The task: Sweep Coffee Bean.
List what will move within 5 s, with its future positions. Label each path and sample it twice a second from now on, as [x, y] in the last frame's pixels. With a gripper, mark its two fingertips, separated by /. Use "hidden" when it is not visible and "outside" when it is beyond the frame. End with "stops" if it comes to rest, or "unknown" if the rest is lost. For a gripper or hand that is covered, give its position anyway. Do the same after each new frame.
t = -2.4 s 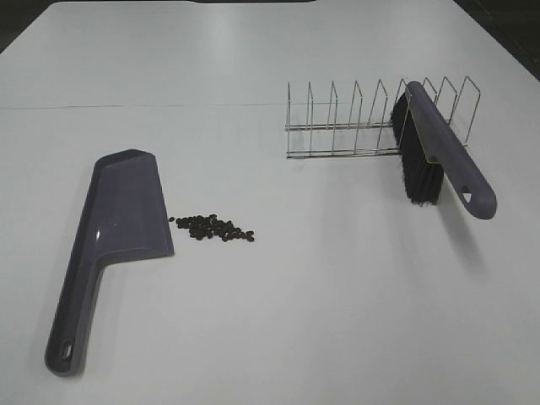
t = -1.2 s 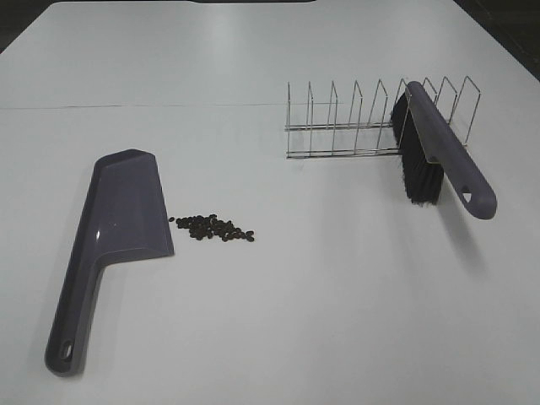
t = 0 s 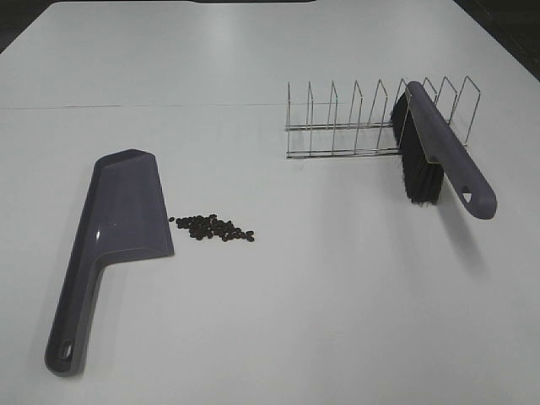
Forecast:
gray-purple dustpan: [110, 245] [110, 245] [110, 245] [110, 245] [110, 245] [110, 245] [110, 245] [110, 245] [108, 245] [100, 246] [95, 246]
left gripper: outside outside outside outside outside [0, 285]/[38, 282] [18, 300]/[79, 296] [40, 307]/[101, 303] [49, 303]/[89, 302] [38, 297]/[66, 303] [27, 295]/[55, 303]

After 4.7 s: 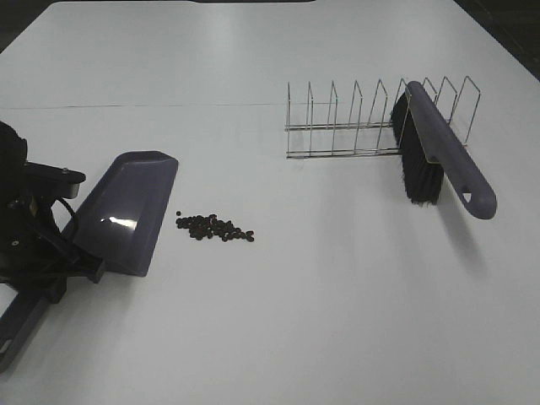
gray-purple dustpan: [95, 246] [94, 246] [94, 246] [94, 246] [93, 246] [93, 246] [93, 246] [92, 246] [90, 248] [83, 244] [76, 241]
gray-purple hand brush with black bristles: [440, 151] [440, 151] [440, 151] [440, 151] [440, 151] [440, 151] [442, 147] [452, 134] [511, 116] [504, 161] [419, 209]
left gripper: [28, 295]/[56, 303] [26, 295]/[54, 303] [26, 295]/[54, 304] [26, 295]/[54, 304] [26, 296]/[54, 304] [26, 297]/[54, 305] [26, 297]/[54, 305] [26, 297]/[54, 305] [24, 300]/[52, 308] [11, 295]/[39, 303] [2, 292]/[24, 300]
right gripper: outside outside [485, 49]/[531, 44] [409, 96]/[465, 90] [410, 109]/[460, 105] [411, 121]/[455, 120] [414, 126]/[452, 125] [425, 109]/[453, 104] [486, 91]/[518, 85] [470, 142]/[504, 135] [372, 183]/[398, 175]

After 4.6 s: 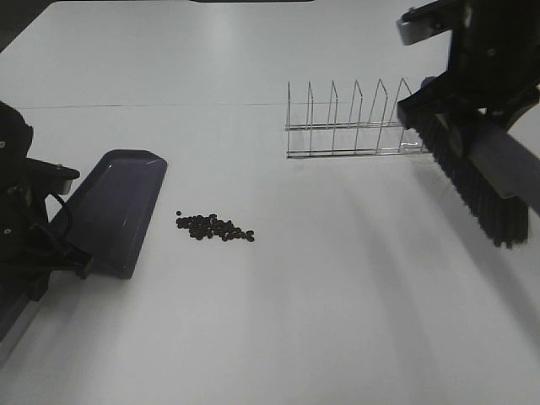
gray-purple dustpan: [82, 243] [75, 241] [82, 243] [89, 245] [90, 247] [94, 248] [96, 249] [96, 249] [94, 249] [92, 251] [94, 254]
gray-purple hand brush with black bristles: [498, 173] [400, 218] [340, 237] [290, 253] [266, 263] [220, 264] [171, 252] [194, 193] [311, 122] [443, 177] [521, 231]
pile of dark coffee beans: [212, 228] [212, 228] [212, 228] [212, 228] [208, 228] [180, 233] [133, 242] [115, 241] [117, 239] [115, 237] [119, 229]
left gripper: [8, 293]/[36, 301] [1, 291]/[20, 300] [4, 298]/[25, 309] [7, 304]/[30, 317] [8, 305]/[31, 317] [10, 306]/[33, 319] [11, 307]/[34, 320] [12, 307]/[35, 320] [12, 308]/[36, 320] [14, 310]/[39, 322] [23, 309]/[53, 317]
right gripper: [461, 156]/[494, 149] [350, 190]/[374, 182] [291, 206]/[316, 197] [244, 220]/[270, 209] [222, 226]/[250, 214] [185, 221]/[216, 214] [146, 205]/[181, 204] [169, 152]/[204, 151] [276, 79]/[313, 72] [404, 149]/[445, 137] [482, 212]/[528, 204]

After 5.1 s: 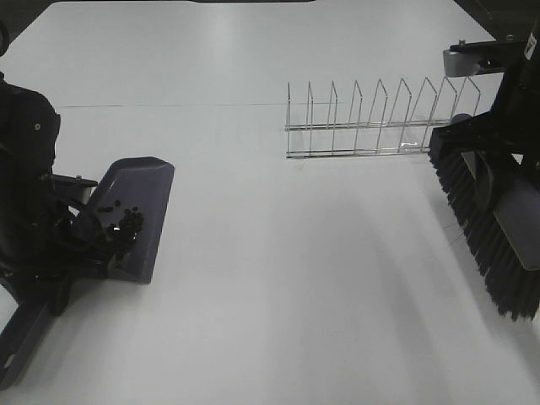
gray-purple dustpan: [94, 254] [107, 243] [108, 242] [108, 242] [108, 242] [108, 242] [108, 242] [108, 242] [109, 241] [111, 241] [115, 236]
gray-purple hand brush with black bristles: [525, 232] [474, 192] [459, 197] [465, 196] [459, 187] [444, 167] [440, 156] [438, 148] stops
pile of dark coffee beans: [121, 228] [134, 216] [136, 215] stops
left gripper: [25, 309]/[57, 316] [48, 294]/[79, 300] [49, 294]/[79, 300] [49, 294]/[79, 300] [49, 294]/[79, 300] [49, 294]/[79, 300] [49, 294]/[79, 300] [49, 294]/[79, 300] [50, 293]/[82, 299] [52, 293]/[85, 298] [55, 289]/[98, 291]
right gripper: [485, 212]/[532, 204] [441, 169]/[470, 160] [421, 168]/[448, 158] [431, 170]/[459, 160] [427, 160]/[455, 152] [417, 142]/[444, 134] [414, 133]/[441, 125] [413, 125]/[441, 118] [405, 108]/[452, 105] [396, 90]/[463, 91] outside

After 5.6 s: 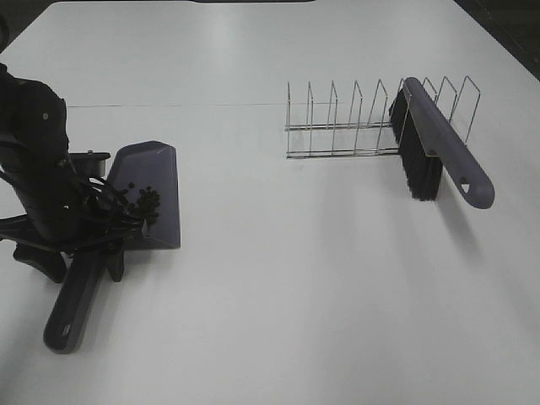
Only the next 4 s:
left gripper: [59, 283]/[116, 282] [23, 291]/[91, 296] [0, 241]/[30, 243] outside outside outside outside outside outside

